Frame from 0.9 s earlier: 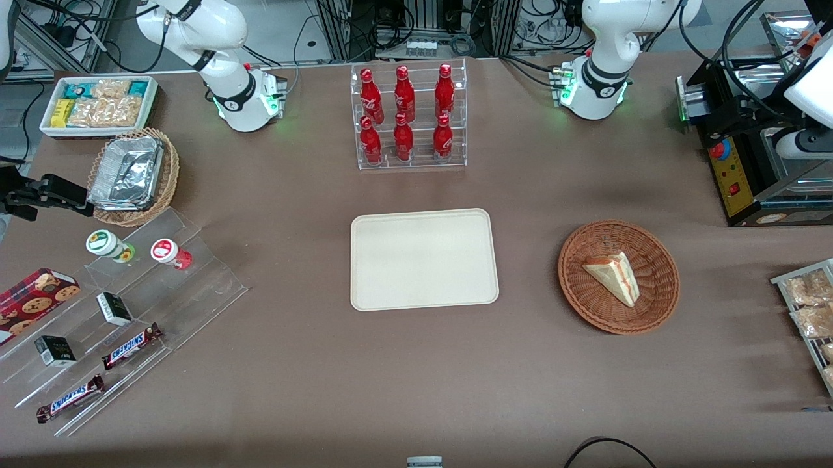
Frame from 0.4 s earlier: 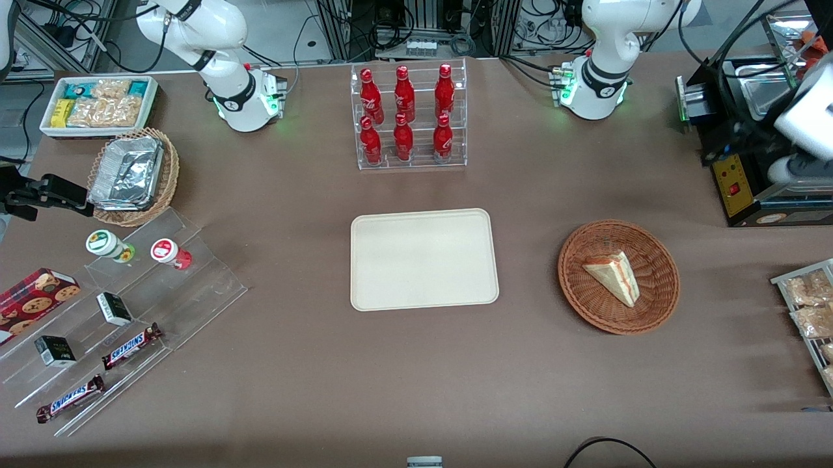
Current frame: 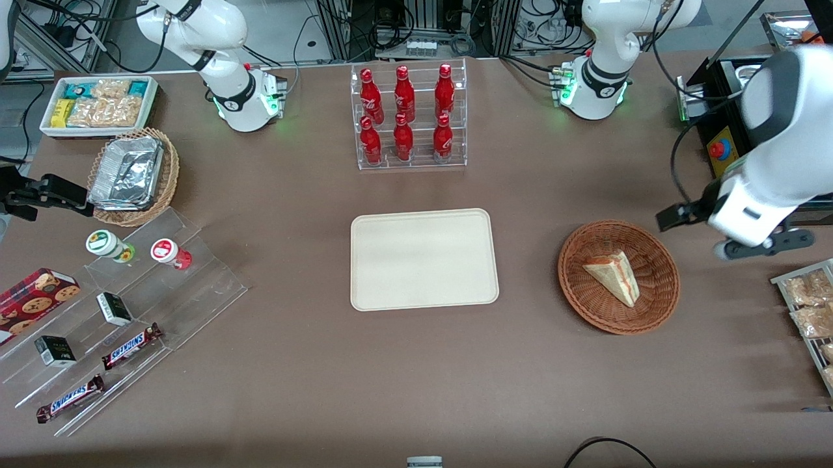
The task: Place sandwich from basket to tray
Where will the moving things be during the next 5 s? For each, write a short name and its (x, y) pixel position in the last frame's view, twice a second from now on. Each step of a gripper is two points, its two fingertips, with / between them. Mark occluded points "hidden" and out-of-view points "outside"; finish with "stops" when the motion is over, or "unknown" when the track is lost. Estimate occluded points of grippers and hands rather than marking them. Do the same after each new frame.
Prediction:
triangular sandwich: (614, 277) (614, 277) (614, 277) (614, 277) (614, 277) (616, 276) (630, 262) (603, 243) (503, 248) (442, 257) (427, 259)
gripper: (662, 227)/(708, 219) (625, 258)/(657, 235) (609, 275)/(636, 251) (612, 275)/(636, 251) (610, 275)/(633, 251) (607, 273)/(620, 259) (625, 254)/(631, 248) (596, 230)/(604, 226) (493, 223)/(501, 221) (438, 241)/(446, 240) (425, 245)/(432, 245)

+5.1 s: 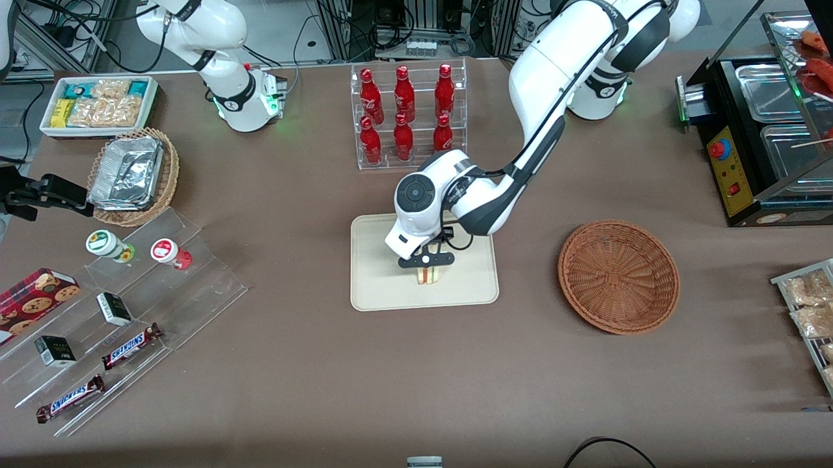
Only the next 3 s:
gripper: (424, 245)/(431, 244) (419, 246)/(441, 243) (448, 240)/(489, 227) (550, 210)/(598, 195) (645, 172)/(698, 158) (681, 153)/(735, 143) (691, 152)/(745, 143)

